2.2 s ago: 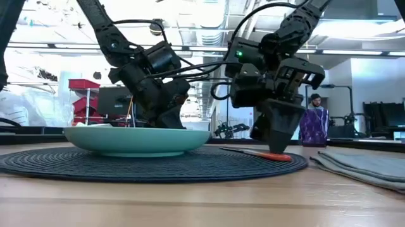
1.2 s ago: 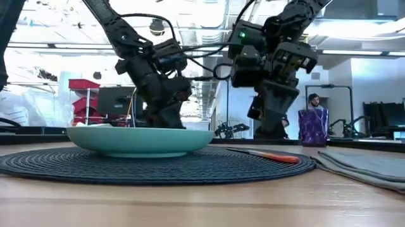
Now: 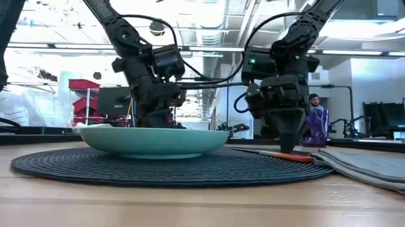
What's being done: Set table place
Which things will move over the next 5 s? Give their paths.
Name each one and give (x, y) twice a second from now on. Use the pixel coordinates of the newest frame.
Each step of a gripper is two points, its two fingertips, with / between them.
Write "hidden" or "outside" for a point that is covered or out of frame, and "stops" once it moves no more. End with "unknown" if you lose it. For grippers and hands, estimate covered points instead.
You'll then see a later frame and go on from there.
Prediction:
dark round woven placemat: (173, 165) (189, 163) (201, 162) stops
mint green plate: (154, 141) (165, 141) (174, 141) (178, 141) stops
orange-handled knife: (276, 154) (281, 154) (283, 153) stops
folded grey napkin: (375, 168) (375, 168) (375, 168) (375, 168) (375, 168) (375, 168) (375, 168) (375, 168) (375, 168) (377, 169) (396, 171)
left gripper: (158, 146)/(166, 144) (163, 144)/(171, 143) (163, 141)/(172, 140) (155, 141)/(163, 139) (146, 140)/(154, 139) (145, 140)/(153, 139) (149, 140)/(156, 139) stops
right gripper: (286, 153)/(286, 149) (291, 152)/(292, 148) (291, 151)/(293, 148) (300, 140)/(303, 137) (355, 140)/(361, 137) outside outside outside outside outside outside

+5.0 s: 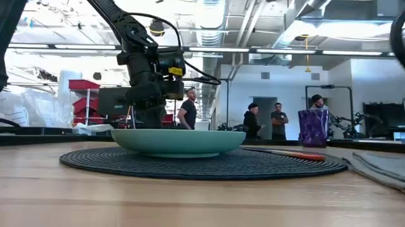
folded grey napkin: (397, 171) (389, 173) (383, 173) (383, 173) (383, 173) (383, 173) (383, 173) (383, 173) (383, 173) (383, 173) (380, 173)

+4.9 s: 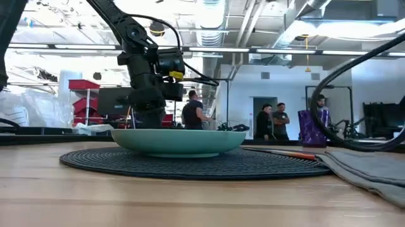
folded grey napkin: (380, 173) (377, 174) (373, 174) (372, 173) (373, 170) (369, 169) stops
orange-handled spoon: hidden hidden hidden hidden (403, 147) (400, 151) (398, 151) (390, 149) (383, 147) (355, 141) (327, 136)
right gripper: outside outside outside outside outside outside outside outside (368, 151)/(375, 149) (337, 144)/(343, 142) (306, 137)/(312, 135)

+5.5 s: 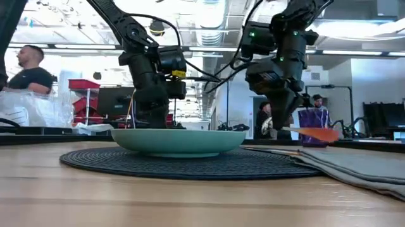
orange-handled spoon: (299, 131) (317, 130) (347, 131) (362, 127) (357, 131) (350, 144) (349, 152) (350, 152) (348, 151) (337, 145) (305, 129)
left gripper: (154, 140)/(162, 139) (158, 139)/(166, 138) (166, 137)/(174, 135) (172, 135)/(180, 134) (169, 137)/(177, 136) (163, 139)/(171, 138) stops
right gripper: (275, 130)/(280, 128) (288, 130)/(293, 129) (313, 133)/(318, 131) (328, 129)/(333, 128) (322, 129)/(328, 127) (320, 137)/(327, 135) (327, 145)/(335, 144) (335, 151)/(344, 150) (332, 150)/(339, 149) (321, 145)/(326, 143) (294, 131)/(298, 128)

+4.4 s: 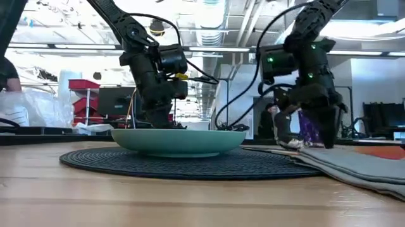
orange-handled spoon: (345, 149) (306, 129) (292, 126) (268, 122) (272, 129) (287, 133) (297, 137) (291, 145) (291, 150) stops
left gripper: (161, 139)/(170, 138) (161, 139)/(170, 138) (160, 140)/(168, 138) (156, 141)/(164, 139) (156, 141)/(164, 139) (156, 141)/(164, 139) (156, 141)/(164, 139) (156, 141)/(164, 139) (157, 141)/(165, 139) (162, 117)/(176, 112) (174, 57)/(202, 45)
right gripper: (327, 149)/(332, 147) (295, 131)/(299, 129) (281, 128)/(286, 126) (258, 124)/(262, 121) (262, 131)/(266, 127) (276, 134)/(280, 131) (285, 139)/(289, 135) (279, 145)/(286, 143) (276, 143)/(291, 146) (305, 134)/(321, 139) (383, 122)/(390, 120)

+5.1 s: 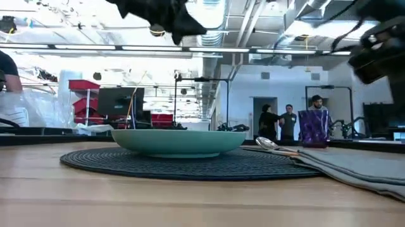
folded grey napkin: (366, 168) (366, 168) (368, 170) (368, 170) (368, 170) (368, 170) (369, 170) (369, 170) (375, 171) (382, 170) (379, 168)
left gripper: (177, 45)/(207, 32) (173, 43)/(204, 25) (174, 42)/(204, 25) (172, 44)/(203, 27) (170, 47)/(200, 31) (169, 49)/(197, 34) (170, 49)/(197, 33) (169, 49)/(196, 35) (168, 50)/(195, 36) stops

